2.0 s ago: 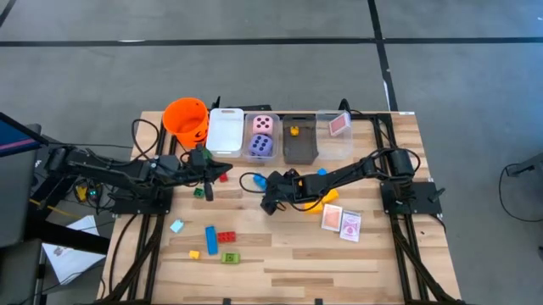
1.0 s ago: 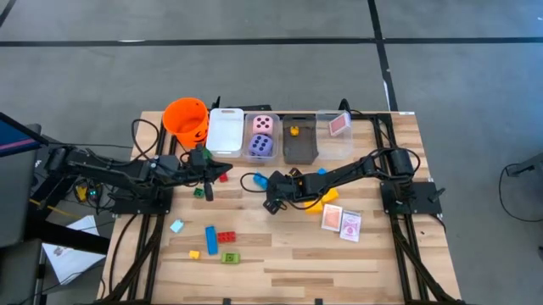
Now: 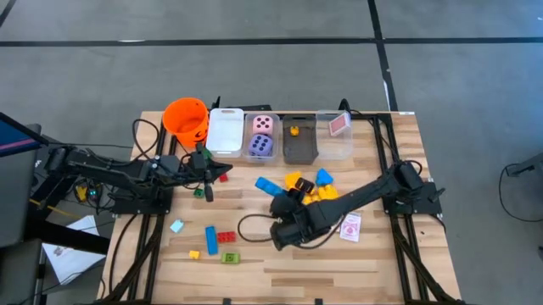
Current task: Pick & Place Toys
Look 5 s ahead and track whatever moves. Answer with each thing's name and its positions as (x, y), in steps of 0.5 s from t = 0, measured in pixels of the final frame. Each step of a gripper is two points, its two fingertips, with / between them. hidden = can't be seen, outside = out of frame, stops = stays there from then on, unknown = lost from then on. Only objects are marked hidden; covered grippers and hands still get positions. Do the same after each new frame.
long blue toy block: (271, 188) (267, 188) (263, 189) (261, 195) (261, 195) (261, 195) (261, 194) (261, 195) (260, 197) (260, 197) (260, 191)
robot's left gripper: (233, 166)/(233, 166) (234, 186)/(234, 188) (247, 191)/(245, 202) (245, 173)/(246, 188) (247, 178)/(246, 192) (247, 179)/(246, 193) (246, 178)/(246, 192) (248, 183)/(246, 198) (250, 188)/(249, 199) (252, 187)/(250, 199) (252, 182)/(251, 191)
robot's right gripper: (278, 197)/(282, 190) (273, 203)/(276, 195) (268, 202)/(271, 194) (268, 203)/(271, 195) (268, 204)/(271, 196) (268, 204)/(271, 196) (269, 204)/(271, 196) (268, 203)/(270, 195) (267, 203)/(269, 195) (265, 203)/(268, 194) (264, 198)/(269, 187)

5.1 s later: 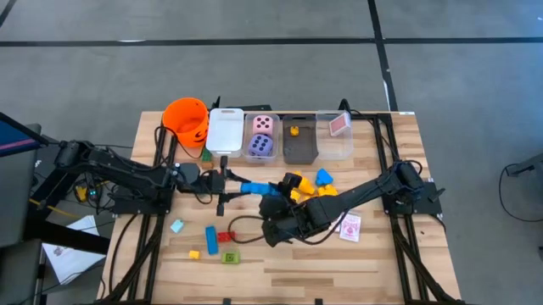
long blue toy block: (260, 189) (252, 158) (226, 134) (215, 132) (228, 141) stops
robot's left gripper: (252, 179)/(251, 189) (242, 158)/(245, 165) (217, 137)/(223, 143) (205, 134)/(214, 139) (212, 139)/(223, 147) (234, 168)/(238, 179) (238, 194)/(238, 206) (248, 196)/(246, 209) stops
robot's right gripper: (263, 197)/(269, 186) (265, 191)/(273, 179) (265, 190)/(273, 178) (265, 190)/(273, 178) (265, 190)/(273, 178) (265, 190)/(273, 178) (268, 202)/(274, 189) (300, 189)/(308, 179) (285, 217)/(286, 206) (292, 210)/(293, 202) (291, 202)/(293, 194)

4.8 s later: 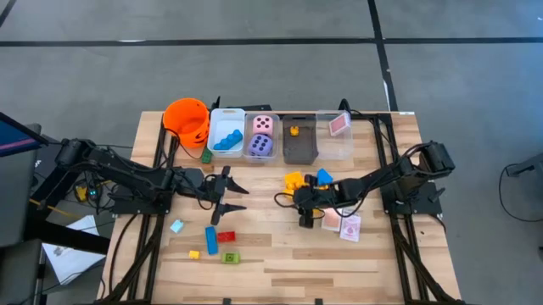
robot's right gripper: (291, 207)/(293, 198) (290, 195)/(294, 186) (292, 200)/(296, 190) (292, 203)/(296, 192) (291, 200)/(297, 191) (291, 199)/(297, 190) (278, 204)/(284, 193) (279, 196)/(287, 186) (287, 192)/(297, 184) (286, 198)/(295, 190) (288, 196)/(292, 192)

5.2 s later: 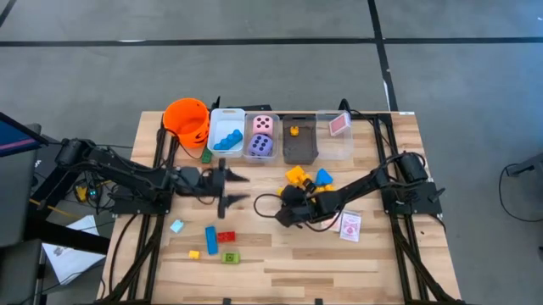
small yellow toy block: (284, 193) (274, 202) (264, 191) (263, 191) (262, 191) (261, 192) (260, 193) (260, 192) (254, 176) (234, 146) (230, 148)
robot's left gripper: (250, 180)/(251, 194) (247, 172)/(251, 182) (250, 181)/(251, 192) (252, 184)/(252, 196) (257, 184)/(257, 196) (258, 184)/(258, 196) (258, 186)/(258, 195) (258, 188)/(258, 192) (253, 175)/(255, 179) (230, 141)/(235, 144) (228, 138)/(238, 145)
robot's right gripper: (281, 197)/(285, 192) (272, 203)/(276, 197) (263, 193)/(266, 186) (261, 192)/(264, 185) (260, 194)/(263, 187) (258, 195)/(261, 188) stops

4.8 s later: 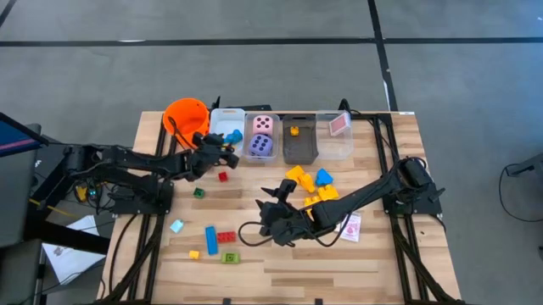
robot's left gripper: (224, 135)/(233, 140) (250, 163)/(254, 173) (260, 171)/(263, 183) (279, 174)/(282, 188) (282, 169)/(286, 183) (285, 174)/(288, 188) (284, 173)/(287, 187) (285, 176)/(287, 190) (290, 182)/(292, 195) (292, 187)/(293, 195) (293, 190)/(293, 190)
robot's right gripper: (257, 199)/(261, 188) (261, 201)/(266, 190) (282, 197)/(288, 187) (308, 190)/(317, 182) stops

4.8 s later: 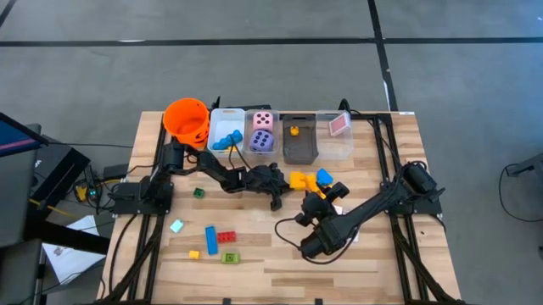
large yellow toy block: (298, 180) (290, 176) (272, 153) (242, 130) (229, 125) stops
robot's left gripper: (293, 190)/(293, 191) (287, 189)/(287, 189) (277, 166)/(277, 166) (238, 136)/(238, 136) (223, 130)/(224, 131) (228, 130)/(233, 134) (249, 159)/(253, 165) (262, 181)/(261, 191) (269, 178)/(269, 194) stops
robot's right gripper: (306, 189)/(315, 182) (305, 190)/(314, 183) (304, 190)/(313, 182) (298, 193)/(307, 185) (295, 192)/(304, 184) (295, 192)/(304, 184) (295, 193)/(303, 185) (295, 194)/(303, 185) (304, 181)/(315, 174) (314, 181)/(331, 171) (320, 171)/(337, 157)

